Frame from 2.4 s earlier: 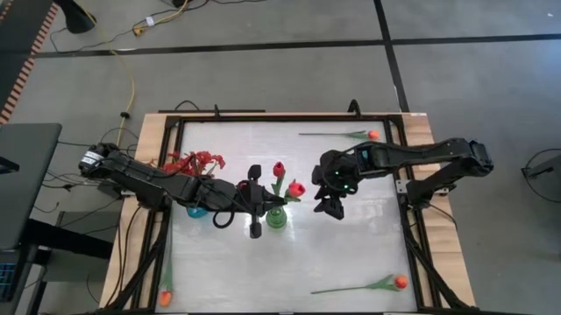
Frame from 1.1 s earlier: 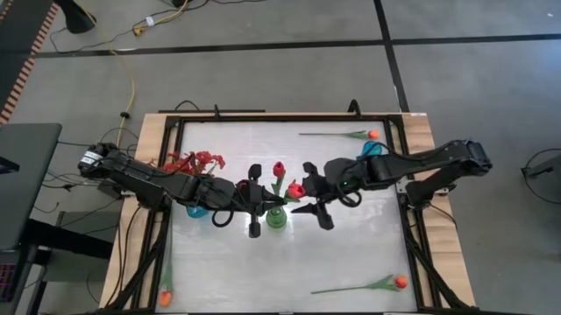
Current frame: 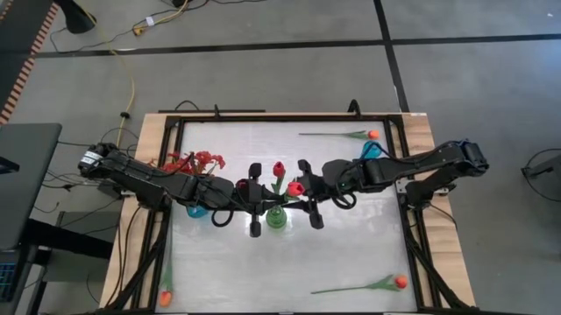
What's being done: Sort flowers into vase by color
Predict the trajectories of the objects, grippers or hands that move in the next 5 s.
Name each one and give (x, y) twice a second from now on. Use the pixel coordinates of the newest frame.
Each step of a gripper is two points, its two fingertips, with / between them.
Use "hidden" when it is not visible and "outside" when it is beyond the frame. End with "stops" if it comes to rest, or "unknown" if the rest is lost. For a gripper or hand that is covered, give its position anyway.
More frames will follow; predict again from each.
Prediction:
red tulip: (258, 198) (258, 198) (258, 198) (258, 198) (261, 192) (264, 186) stops
robot's left gripper: (287, 200)/(287, 200) (287, 196)/(287, 199) (271, 186)/(271, 196) (227, 157)/(225, 169) (202, 147)/(199, 160) (203, 150)/(200, 163) (204, 153)/(202, 165) (203, 154)/(200, 166) (208, 158)/(206, 170) (212, 160)/(210, 172) (211, 153)/(209, 165)
robot's right gripper: (282, 208)/(280, 199) (281, 203)/(281, 202) (280, 199)/(280, 198) (277, 198)/(277, 197) (274, 200)/(274, 199) (276, 206)/(275, 198) (296, 210)/(294, 196) (337, 239)/(336, 226) (359, 275)/(373, 270) (360, 297)/(372, 289) (371, 294)/(373, 279)

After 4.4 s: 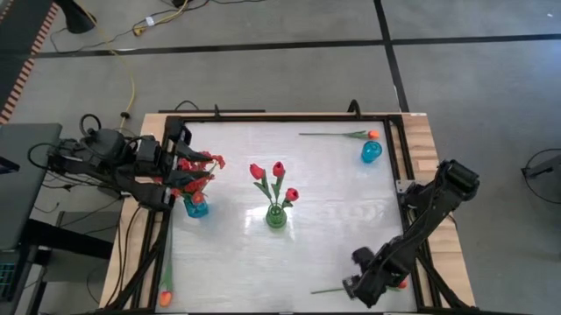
orange tulip: (373, 285) (373, 285) (373, 285) (373, 289) (372, 290) (357, 242) (352, 200) (353, 171) (361, 145) (369, 125) (378, 112)
robot's left gripper: (212, 160)/(210, 172) (211, 153)/(210, 165) (212, 151)/(210, 162) (212, 149)/(211, 160) (212, 149)/(211, 160) (204, 136)/(203, 147) (202, 134)/(201, 145) (202, 134)/(201, 145) (202, 134)/(202, 145) (202, 130)/(202, 141) (202, 127)/(202, 137)
robot's right gripper: (361, 292)/(374, 286) (370, 292)/(373, 278) (375, 291)/(374, 276) (373, 294)/(371, 280) (373, 295)/(373, 294) (350, 228)/(350, 227) (354, 200)/(354, 199) (356, 169)/(356, 168) (363, 145)/(363, 145) (370, 126)/(369, 125) (377, 115)/(376, 115)

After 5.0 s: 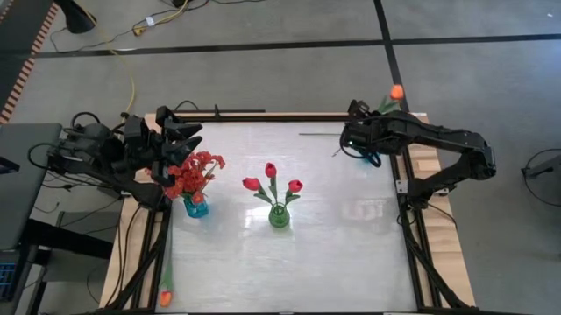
orange tulip: (377, 113) (390, 101) (410, 100) (417, 103) (420, 104) (414, 104) (407, 104) (399, 107) (394, 110) (392, 112) (388, 117)
robot's left gripper: (202, 127)/(202, 137) (201, 124)/(202, 134) (202, 122)/(203, 132) (204, 124)/(206, 133) (214, 128)/(217, 139) (215, 130)/(217, 140) (217, 133)/(218, 144) stops
robot's right gripper: (376, 116)/(375, 115) (391, 104)/(390, 104) (411, 103)/(411, 103) (415, 110)/(415, 110) (419, 107)/(419, 106) (413, 107)/(412, 106) (407, 107)/(407, 106) (397, 109)/(396, 109) (393, 113)/(391, 112) (392, 114)/(390, 113) (394, 119)/(386, 113)

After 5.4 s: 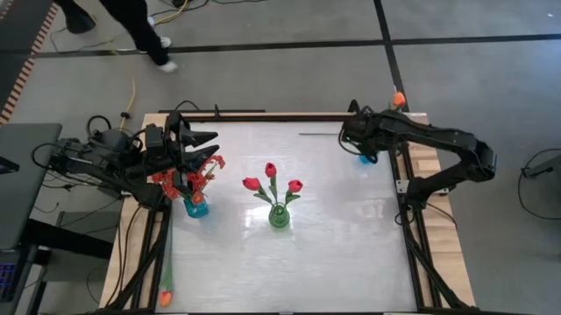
robot's left gripper: (217, 135)/(219, 146) (213, 133)/(215, 143) (212, 131)/(212, 141) (217, 134)/(216, 144) (221, 137)/(220, 147) (221, 138)/(220, 148) (221, 133)/(220, 143) (224, 131)/(224, 141) (227, 133)/(227, 143) (225, 126)/(226, 135) (225, 125)/(226, 133)
robot's right gripper: (388, 129)/(379, 121) (379, 150)/(371, 141) (359, 182)/(355, 170) (321, 187)/(327, 178) (302, 161)/(311, 157) (302, 160)/(310, 156) (302, 160)/(310, 156) (294, 153)/(302, 149) (293, 151)/(300, 146) (310, 135)/(316, 127) (331, 135)/(334, 127)

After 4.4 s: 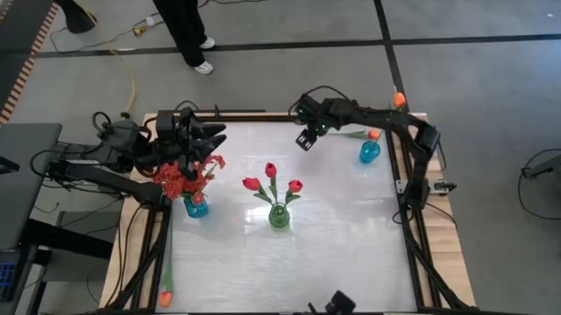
orange tulip: (350, 135) (350, 135) (350, 135) (350, 135) (350, 132) (353, 118) (356, 103) (357, 96) (360, 127) (379, 182) (350, 186)
robot's left gripper: (225, 127)/(226, 135) (225, 125)/(226, 133) (225, 124)/(226, 132) (225, 120)/(226, 128) (225, 121)/(226, 128) (225, 121)/(226, 128) (225, 121)/(226, 129) (228, 128)/(230, 137) (230, 132)/(231, 142) (231, 137)/(232, 147) (252, 157)/(253, 169)
robot's right gripper: (306, 138)/(312, 131) (328, 134)/(332, 125) (338, 136)/(340, 128) (337, 133)/(339, 125) (340, 142)/(341, 135) (332, 131)/(332, 131) (318, 102)/(318, 101) (337, 81)/(337, 81) (352, 121)/(352, 120) (381, 172)/(381, 172) (342, 169)/(342, 169)

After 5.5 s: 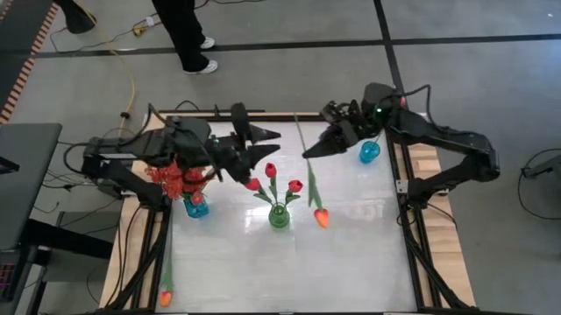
orange tulip: (312, 184) (307, 186) (307, 187) (311, 187) (306, 190) (291, 141) (290, 94) (301, 99) stops
robot's left gripper: (278, 136)/(278, 145) (291, 138)/(289, 143) (292, 142)/(292, 142) (292, 144)/(292, 144) (291, 149)/(291, 149) (273, 131)/(273, 131) (282, 129)/(282, 129) (289, 131)/(289, 131) (291, 132)/(291, 132) (291, 128)/(291, 129) (283, 122)/(284, 129)
robot's right gripper: (305, 155)/(305, 155) (292, 161)/(292, 162) (294, 161)/(294, 162) (299, 162)/(298, 162) (306, 145)/(297, 145) (322, 128)/(310, 115) (310, 124)/(304, 104) (298, 128)/(291, 107) (287, 133)/(282, 113) (284, 127)/(283, 122) (295, 115)/(295, 114)

